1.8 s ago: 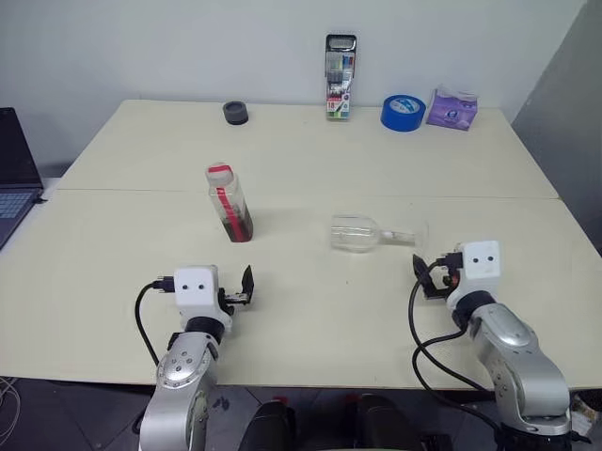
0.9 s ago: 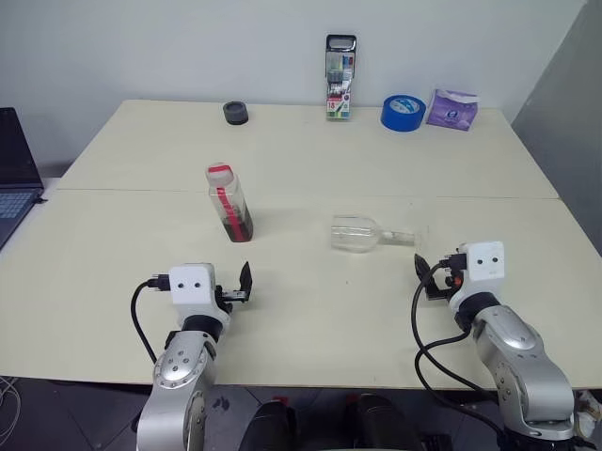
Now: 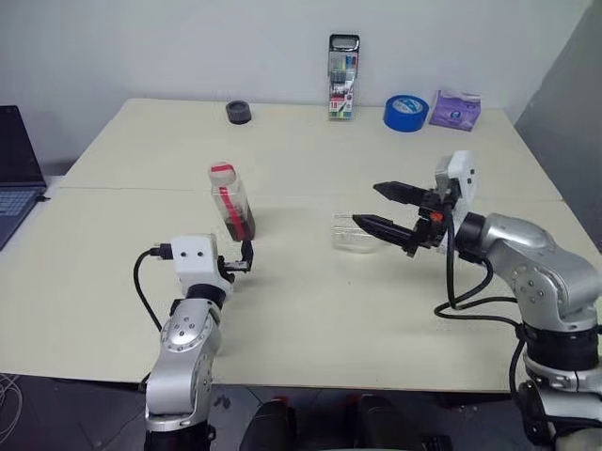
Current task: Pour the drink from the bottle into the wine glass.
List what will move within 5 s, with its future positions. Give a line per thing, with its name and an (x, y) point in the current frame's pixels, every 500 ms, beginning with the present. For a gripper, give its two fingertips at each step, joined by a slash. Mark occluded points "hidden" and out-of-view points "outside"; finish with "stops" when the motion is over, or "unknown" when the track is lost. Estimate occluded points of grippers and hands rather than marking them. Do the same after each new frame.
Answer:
clear drink bottle with red stripe: (230, 206) (230, 206) (230, 206) (230, 206) (235, 205) (239, 204) (261, 207) (298, 215) (310, 218) (311, 218) (311, 232)
white bottle cap with red stripe: (222, 173) (222, 173) (222, 173) (222, 173) (226, 173) (231, 172) (255, 173) (296, 177) (310, 180) (311, 181) (313, 194)
left gripper: (201, 236)/(247, 234) (208, 213)/(253, 212) (212, 197)/(256, 196) (211, 185)/(254, 184) (215, 184)/(254, 184) (220, 183)/(254, 184) (244, 182)/(275, 192) (284, 187)/(311, 209) (297, 190)/(323, 215) (299, 190)/(327, 213) (304, 201)/(331, 226)
right gripper: (352, 217)/(373, 186) (338, 210)/(357, 178) (330, 210)/(350, 171) (325, 214)/(344, 173) (323, 210)/(344, 169) (322, 205)/(344, 166) (305, 199)/(327, 159) (276, 196)/(303, 154) (268, 196)/(297, 156) (279, 192)/(301, 161) (294, 204)/(300, 180)

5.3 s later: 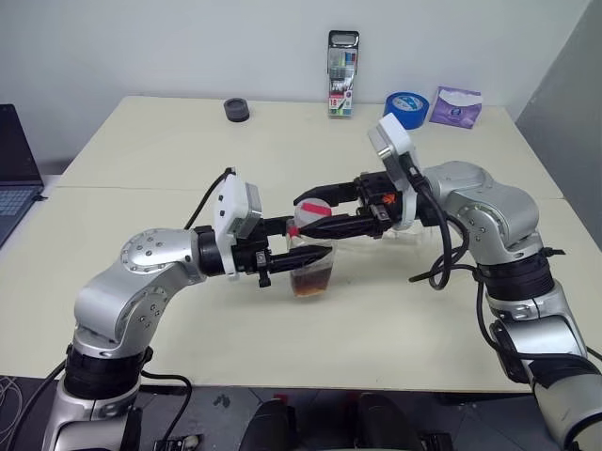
clear drink bottle with red stripe: (311, 251) (309, 232) (321, 227) (320, 226) (318, 226) (318, 226) (318, 226) (320, 236) (323, 251) (319, 245) (315, 235)
white bottle cap with red stripe: (313, 213) (309, 196) (322, 192) (322, 192) (319, 193) (319, 193) (320, 193) (322, 202) (325, 217) (320, 210) (316, 200)
left gripper: (310, 218)/(333, 249) (306, 200)/(330, 227) (316, 198)/(340, 225) (314, 197)/(340, 223) (311, 197)/(338, 222) (311, 197)/(338, 223) (311, 197)/(338, 224) (315, 206)/(340, 234) (322, 221)/(344, 252) (316, 214)/(340, 245) (311, 204)/(336, 234)
right gripper: (298, 230)/(293, 202) (326, 222)/(335, 181) (296, 208)/(320, 170) (303, 192)/(321, 166) (310, 185)/(317, 173) (302, 198)/(318, 170) (295, 208)/(321, 167) (302, 219)/(317, 181) (314, 236)/(309, 204) (342, 252)/(342, 206) (311, 216)/(335, 170)

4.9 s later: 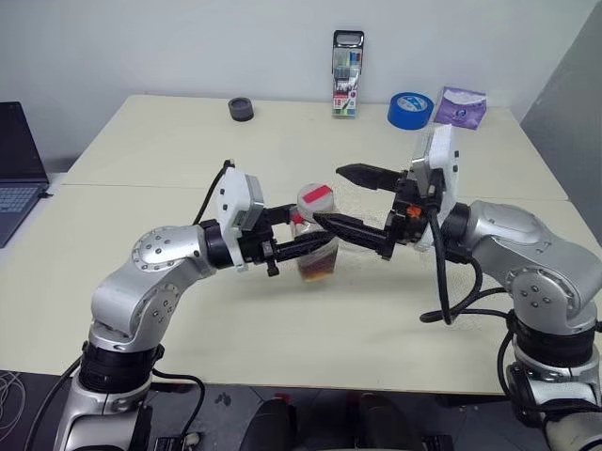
clear drink bottle with red stripe: (315, 236) (317, 234) (317, 231) (318, 238) (323, 243) (325, 230) (325, 229) stops
white bottle cap with red stripe: (316, 200) (318, 198) (318, 195) (317, 201) (324, 210) (325, 195) (325, 195) (325, 192) stops
left gripper: (310, 205)/(336, 234) (311, 203)/(337, 232) (311, 200)/(338, 228) (315, 208)/(340, 237) (320, 214)/(344, 247) (319, 200)/(346, 228) (319, 199)/(346, 227) stops
right gripper: (312, 216)/(336, 170) (307, 216)/(331, 171) (307, 207)/(321, 179) (315, 215)/(311, 183) (367, 241)/(366, 196) (317, 202)/(337, 157) (317, 201)/(340, 157) (325, 209)/(344, 164) (305, 209)/(326, 164) (313, 203)/(335, 163) (305, 199)/(322, 167)

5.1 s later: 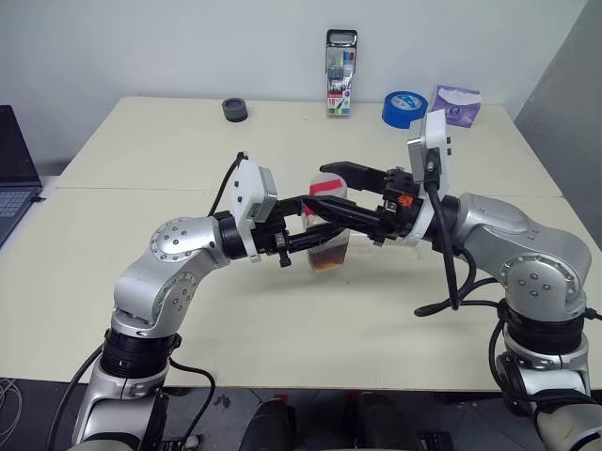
clear drink bottle with red stripe: (327, 225) (328, 227) (330, 228) (333, 229) (335, 230) (318, 201) (246, 139) (190, 160) (189, 191) stops
white bottle cap with red stripe: (328, 190) (361, 171) (403, 148) (457, 183) (468, 221) (474, 241) stops
left gripper: (321, 196)/(348, 224) (322, 198)/(350, 226) (323, 199)/(351, 227) (326, 199)/(354, 227) (329, 200)/(357, 229) (307, 170)/(339, 197) (222, 107)/(266, 124) (163, 140)/(200, 140) (164, 173)/(201, 173) (161, 182)/(210, 182) (167, 200)/(215, 202)
right gripper: (302, 198)/(319, 168) (340, 174)/(357, 153) (384, 146)/(405, 132) (441, 174)/(466, 169) (453, 205)/(482, 205) (446, 135)/(494, 126) (373, 162)/(396, 133) (335, 180)/(356, 138) (330, 180)/(351, 137) (327, 185)/(346, 142) (332, 192)/(352, 150)

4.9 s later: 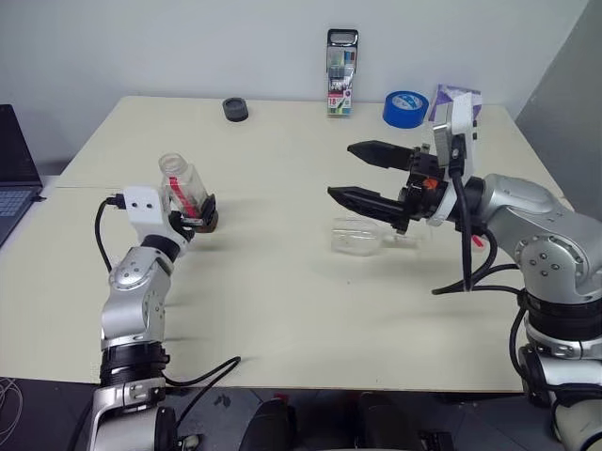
clear wine glass: (376, 235) (376, 235) (376, 235) (376, 235) (376, 235) (376, 235) (325, 216) (278, 171) (285, 198) (312, 203) (316, 205)
left gripper: (165, 194)/(214, 195) (191, 220)/(235, 229) (269, 224)/(300, 254) (287, 229)/(313, 264) (285, 233)/(312, 267) (285, 230)/(312, 265) (273, 241)/(304, 273) (234, 263)/(277, 282) (232, 267)/(277, 285) (230, 273)/(274, 290) (218, 279)/(262, 296)
right gripper: (327, 190)/(347, 148) (357, 210)/(377, 169) (402, 252)/(414, 211) (386, 255)/(388, 213) (387, 254)/(388, 221) (391, 243)/(391, 235) (336, 225)/(340, 217) (280, 197)/(291, 192) (290, 219)/(299, 213) (312, 226)/(323, 220) (311, 226)/(323, 221)

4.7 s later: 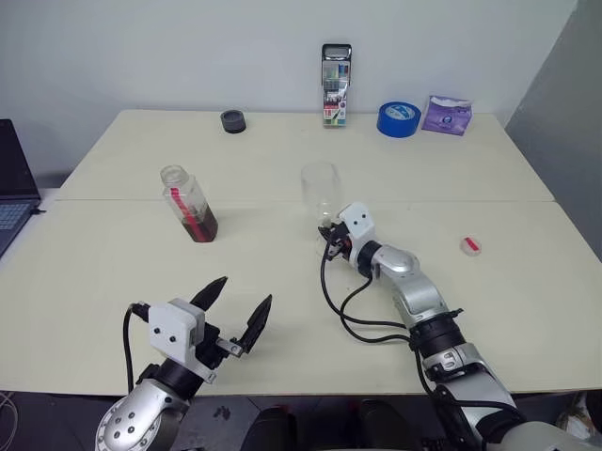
clear drink bottle with red stripe: (190, 204) (183, 205) (176, 207) (172, 207) (176, 206) (183, 203) (186, 201) (187, 199) (189, 198) (193, 192) (214, 166)
clear wine glass: (324, 208) (312, 204) (300, 200) (294, 198) (298, 197) (302, 195) (305, 195) (307, 195) stops
left gripper: (228, 276)/(272, 294) (212, 281)/(256, 297) (196, 285)/(240, 300) (196, 273)/(242, 287) (211, 252)/(259, 265) (192, 251)/(241, 257) (161, 236)/(211, 237) (156, 217)/(204, 220) (160, 211)/(206, 217) (174, 198)/(216, 205) (198, 166)/(235, 177)
right gripper: (319, 229)/(330, 224) (306, 225)/(318, 219) (294, 220)/(306, 215) (281, 221)/(302, 209) (295, 233)/(325, 208) (334, 256)/(353, 222) (339, 273)/(350, 228) (335, 268)/(347, 222) (333, 261)/(347, 215) (331, 254)/(347, 210) (332, 234)/(354, 193)

